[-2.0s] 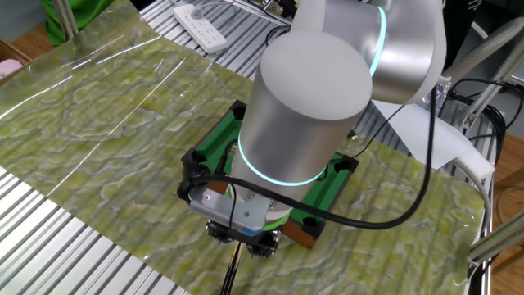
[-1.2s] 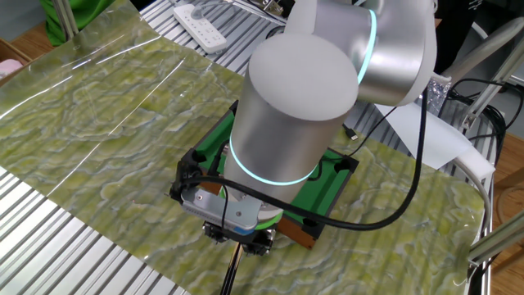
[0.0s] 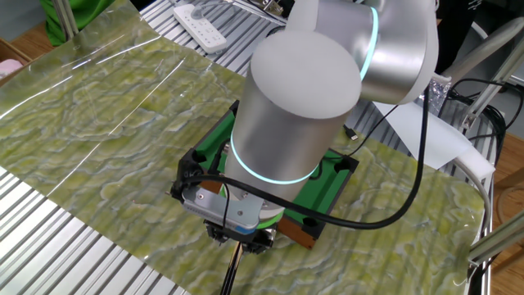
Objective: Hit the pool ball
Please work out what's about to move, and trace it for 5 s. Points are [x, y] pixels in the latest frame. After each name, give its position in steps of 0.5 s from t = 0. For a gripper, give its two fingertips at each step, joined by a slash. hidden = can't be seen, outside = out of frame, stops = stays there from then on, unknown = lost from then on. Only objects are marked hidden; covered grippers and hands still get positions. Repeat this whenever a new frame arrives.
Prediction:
black robot gripper: [224, 240]/[249, 249] [223, 241]/[248, 251] [223, 241]/[248, 252] [223, 241]/[247, 252] [223, 240]/[247, 252] [223, 241]/[247, 252] [222, 243]/[246, 254] [221, 247]/[245, 257] [219, 257]/[244, 267] [219, 261]/[244, 271] [220, 265]/[244, 274]

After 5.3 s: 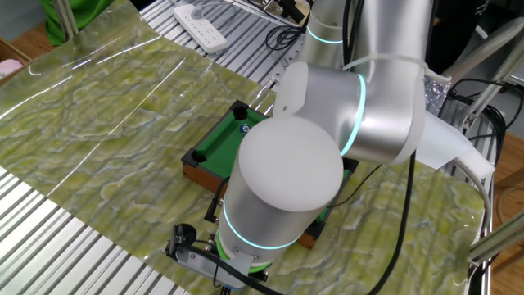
black robot gripper: [220, 266]/[245, 275] [219, 267]/[244, 276] [219, 268]/[244, 277] [219, 268]/[244, 277] [218, 267]/[242, 276] [218, 268]/[243, 277] [220, 269]/[241, 276] [222, 268]/[238, 273] [224, 266]/[235, 270] [226, 265]/[233, 267] [227, 261]/[235, 263]

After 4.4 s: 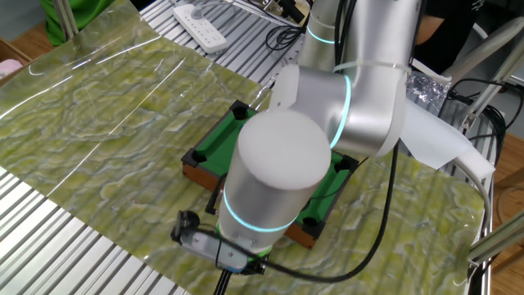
black and tan pool cue: [238, 238] [239, 235] [241, 232] [242, 220] [249, 217] [245, 217] [239, 216] [235, 212] [232, 208] [233, 205] [233, 204]
black robot gripper: [225, 265]/[232, 268] [227, 261]/[234, 264] [229, 257]/[236, 260] [230, 247]/[237, 249] [236, 244]/[243, 246] [232, 243]/[240, 246] [227, 242]/[234, 244] [221, 239]/[229, 242] [218, 236]/[226, 239] stops

